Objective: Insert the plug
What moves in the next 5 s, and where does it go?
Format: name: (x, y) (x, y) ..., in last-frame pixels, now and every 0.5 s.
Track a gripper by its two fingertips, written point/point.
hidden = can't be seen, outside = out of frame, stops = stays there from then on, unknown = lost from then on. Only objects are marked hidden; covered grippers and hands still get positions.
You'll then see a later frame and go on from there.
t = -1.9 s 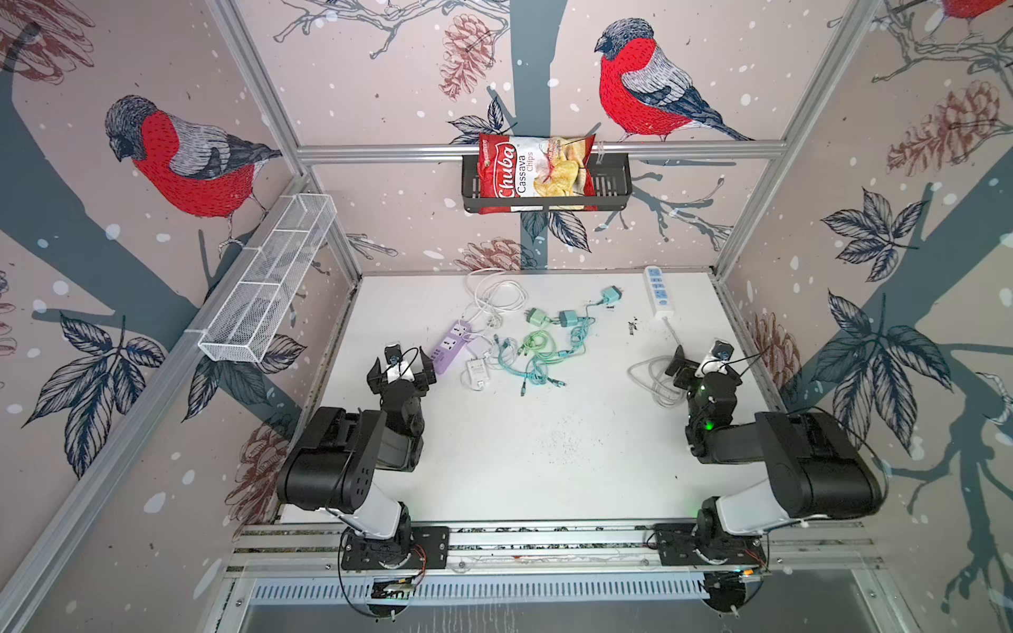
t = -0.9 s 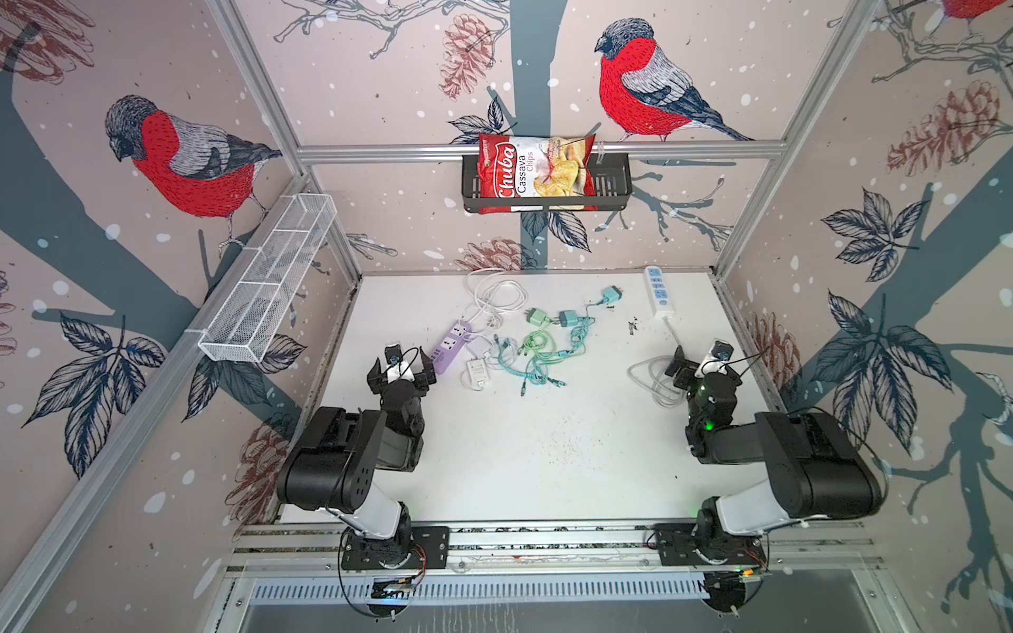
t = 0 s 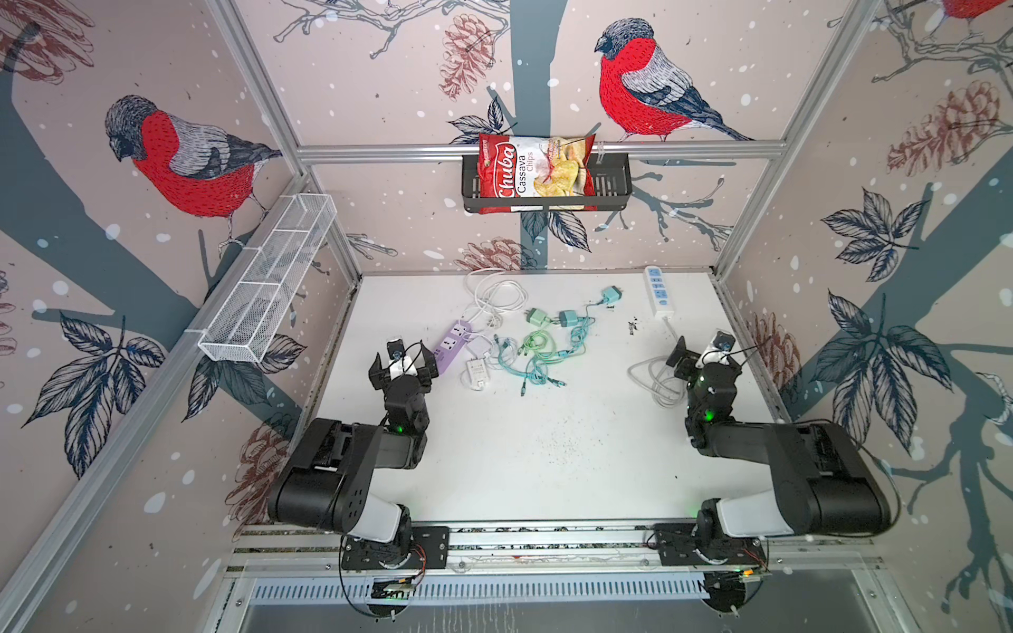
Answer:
purple power strip: (451, 345) (451, 345) (451, 345) (451, 345) (451, 345) (451, 345) (451, 345) (451, 345) hidden hidden (473, 419)
robot's left gripper: (381, 354)/(421, 344) (386, 334)/(426, 322) (406, 350)/(444, 337) (415, 353)/(449, 341) (421, 356)/(454, 347) (424, 358)/(457, 350) (426, 359)/(459, 352) (431, 357)/(459, 352) (434, 363)/(451, 358) (440, 419)/(458, 409) (462, 439)/(486, 422)
robot's right gripper: (682, 339)/(722, 352) (669, 319)/(708, 334) (627, 337)/(664, 348) (619, 333)/(654, 344) (615, 328)/(650, 339) (613, 328)/(648, 339) (610, 333)/(645, 344) (610, 337)/(645, 348) (575, 356)/(609, 358) (546, 359)/(580, 355) (551, 363)/(585, 358)

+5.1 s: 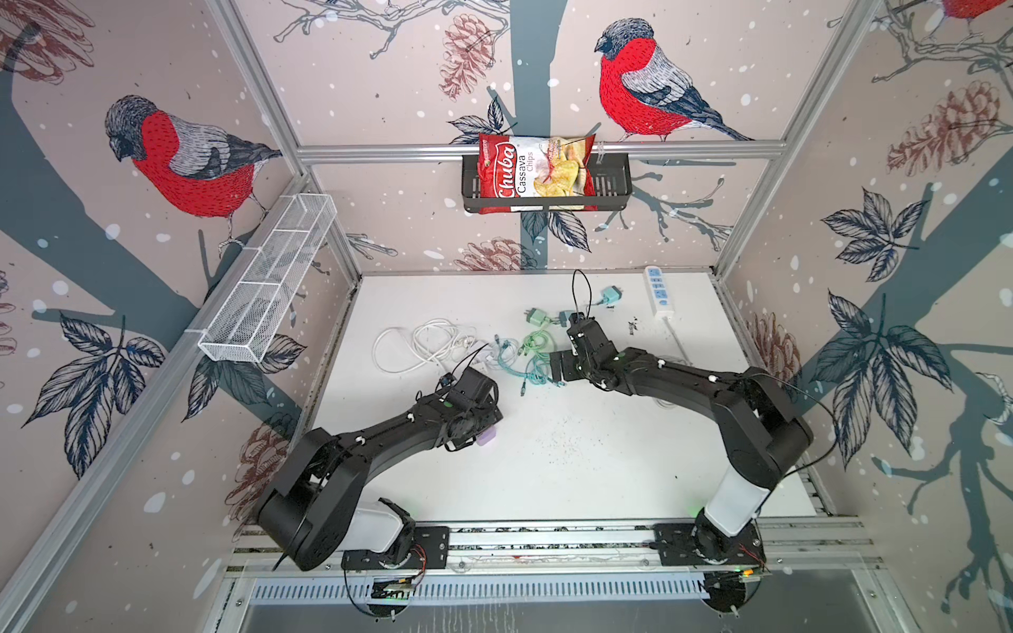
purple power strip: (473, 419) (478, 411) (475, 409) (475, 408) (477, 411) (480, 415) (499, 411) stops
robot's left gripper: (469, 431)/(495, 413) (445, 399)/(476, 381) (434, 371)/(453, 365) (430, 368)/(445, 361) (436, 374)/(443, 371) (444, 402)/(450, 398) (439, 411)/(461, 399) (474, 392)/(494, 387) (483, 385)/(509, 380) (478, 387)/(503, 381) (470, 387)/(496, 380)
robot's right gripper: (551, 363)/(586, 357) (542, 379)/(577, 372) (499, 397)/(535, 388) (490, 414)/(527, 405) (484, 428)/(521, 416) (494, 432)/(531, 420) (519, 426)/(557, 417) (538, 406)/(576, 402) (552, 404)/(590, 402) stops

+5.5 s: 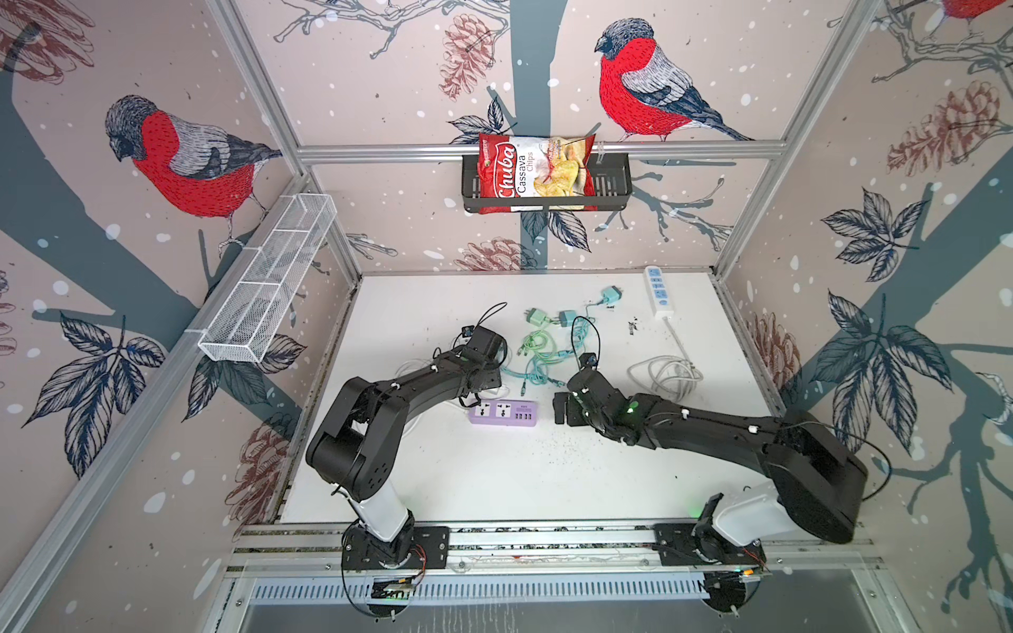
white charger plug: hidden hidden (516, 400) (533, 405) (551, 418) (569, 436) (570, 441) hidden hidden hidden hidden
robot's left gripper: (466, 378)/(492, 374) (482, 378)/(504, 377) (499, 385)/(518, 384) (525, 393)/(540, 390) (539, 406)/(554, 404) (560, 422)/(575, 422) (534, 394)/(548, 394) (527, 389)/(540, 391) stops
robot's right gripper: (554, 402)/(591, 400) (553, 402)/(590, 400) (553, 401)/(590, 399) (565, 395)/(603, 396) (574, 397)/(611, 399) (588, 403)/(623, 412) (568, 431)/(599, 440) (546, 440)/(574, 449) (538, 438)/(564, 448) (539, 443)/(565, 454) (557, 426)/(590, 438)

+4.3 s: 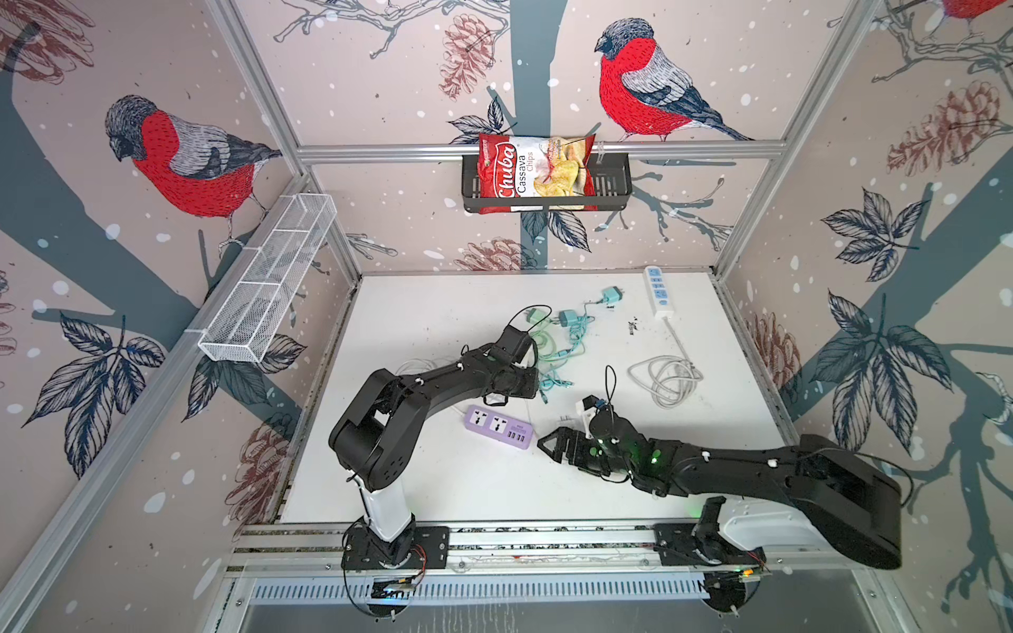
robot's left gripper: (525, 386)/(537, 387) (522, 387)/(535, 388) (532, 365)/(545, 368) (532, 359)/(548, 363) (513, 364)/(530, 368) (504, 379)/(521, 382) (468, 377)/(488, 376) (447, 401)/(467, 395) (453, 407)/(473, 402) (476, 398)/(495, 397) (510, 395)/(526, 398)
robot's right gripper: (539, 443)/(566, 454) (551, 428)/(582, 441) (565, 408)/(596, 421) (588, 399)/(620, 414) (570, 412)/(600, 420) (563, 412)/(578, 411) (527, 410)/(542, 399) (497, 435)/(507, 418) (499, 444)/(514, 415) (509, 443)/(526, 412) (544, 410)/(569, 388)

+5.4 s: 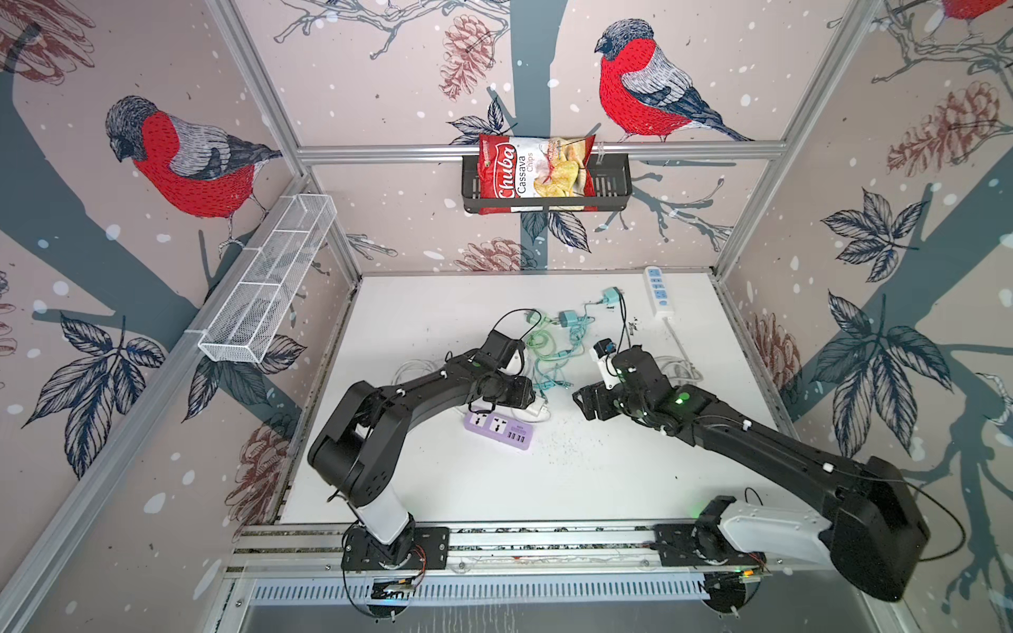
white charger plug: (533, 407) (533, 407) (537, 406) (549, 406) (558, 407) (559, 408) (559, 408) (563, 405) (571, 398) (579, 391) (573, 376)
robot's left gripper: (519, 396)/(535, 398) (515, 400)/(533, 402) (522, 399)/(537, 400) (537, 397)/(538, 397) (546, 416)/(547, 416) (529, 403)/(542, 409) (548, 400)/(556, 414) (550, 396)/(556, 415) (551, 393)/(556, 412) (553, 396)/(557, 412) (553, 372)/(560, 389)
robot's right gripper: (574, 397)/(603, 386) (575, 398)/(605, 390) (578, 398)/(608, 390) (582, 396)/(612, 391) (587, 398)/(618, 397) (589, 393)/(620, 393) (595, 380)/(624, 380) (604, 369)/(633, 372) (613, 365)/(640, 369) (617, 367)/(644, 373) (619, 371)/(643, 385)

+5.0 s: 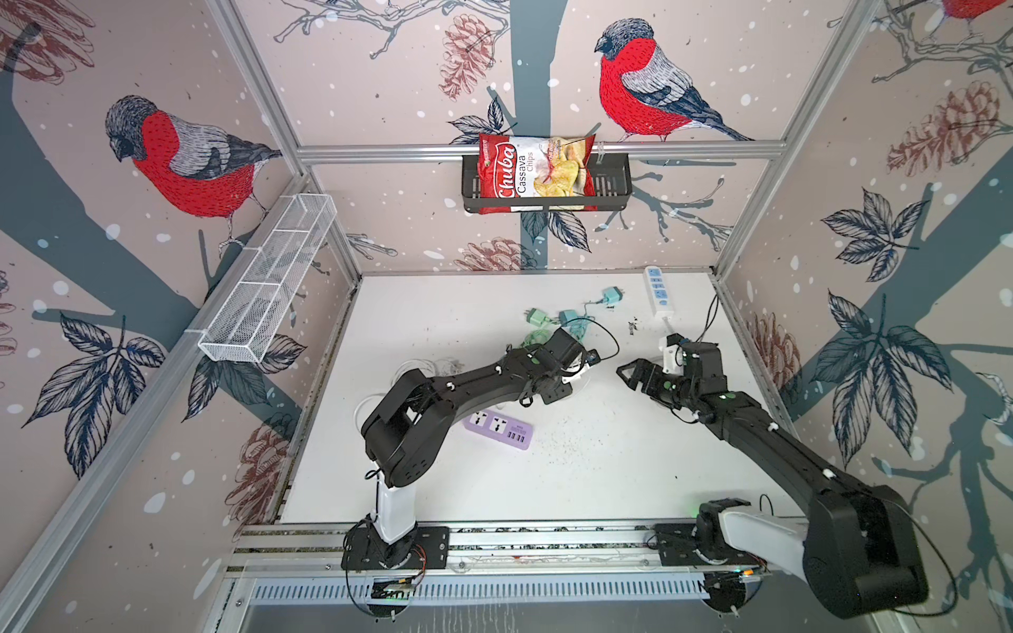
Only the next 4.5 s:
white charger plug: (573, 375) (556, 370) (548, 369) (548, 368) (547, 367) (543, 367) (548, 362) (532, 377) (516, 392) (501, 405)
robot's left gripper: (553, 369)/(561, 386) (539, 364)/(550, 380) (530, 365)/(541, 381) (532, 364)/(544, 380) (532, 365)/(544, 380) (521, 358)/(541, 381) (496, 344)/(530, 369) (435, 366)/(479, 365) (435, 379)/(479, 375) (431, 381)/(473, 375)
robot's right gripper: (618, 370)/(642, 384) (576, 358)/(594, 364) (553, 362)/(566, 364) (546, 367)/(555, 367) (546, 367)/(551, 367) (551, 364)/(557, 364) (553, 363)/(559, 363) (537, 406)/(545, 402) (521, 417)/(528, 410) (505, 416)/(510, 407)

